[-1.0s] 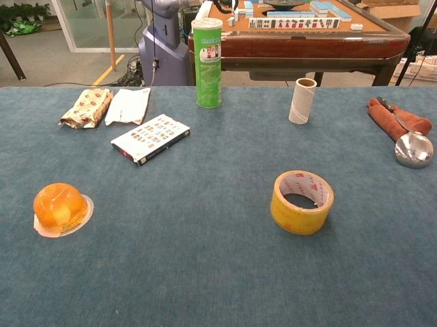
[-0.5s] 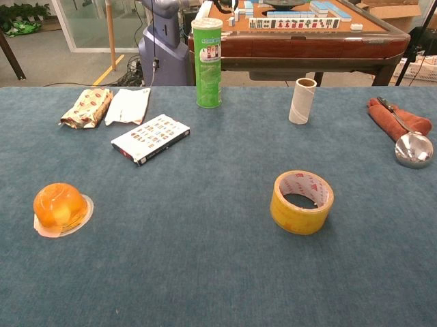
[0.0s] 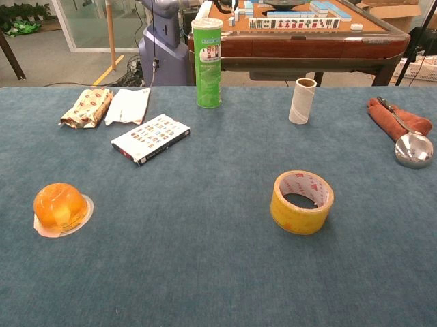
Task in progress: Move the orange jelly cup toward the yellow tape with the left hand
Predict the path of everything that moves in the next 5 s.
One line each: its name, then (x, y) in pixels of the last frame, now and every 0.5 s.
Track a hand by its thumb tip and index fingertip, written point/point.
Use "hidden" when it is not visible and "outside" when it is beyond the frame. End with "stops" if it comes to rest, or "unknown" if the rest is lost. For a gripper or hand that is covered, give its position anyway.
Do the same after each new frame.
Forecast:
orange jelly cup: (62, 210) (62, 210) (63, 210) (65, 209) (87, 208) (108, 202) (123, 200) (134, 200) (134, 200) (137, 200) (156, 201)
left hand: outside (0, 200)/(27, 123) (15, 206)/(56, 130) (36, 202)/(74, 127) (62, 203)/(100, 129) (85, 199)/(121, 123) (103, 198)/(139, 122) (110, 196)/(145, 121) (91, 186)/(124, 114) (115, 187)/(146, 115) (135, 191)/(167, 124)

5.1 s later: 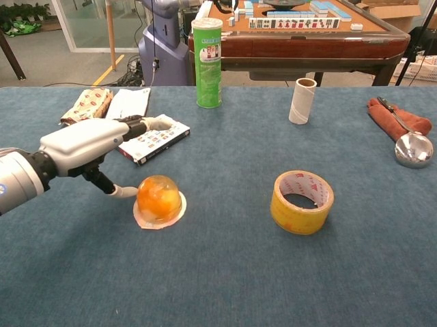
orange jelly cup: (159, 202) (167, 202) (167, 202) (167, 202) (175, 198) (189, 190) (202, 182) (208, 178) (213, 174) stops
left hand: (139, 191)/(171, 125) (141, 198)/(180, 123) (138, 201)/(182, 129) (148, 207)/(197, 138) (159, 205)/(210, 136) (175, 196)/(222, 128) (192, 191)/(235, 123) (199, 189)/(242, 123) (206, 181)/(245, 116) (181, 175)/(218, 105) (143, 172)/(186, 97)

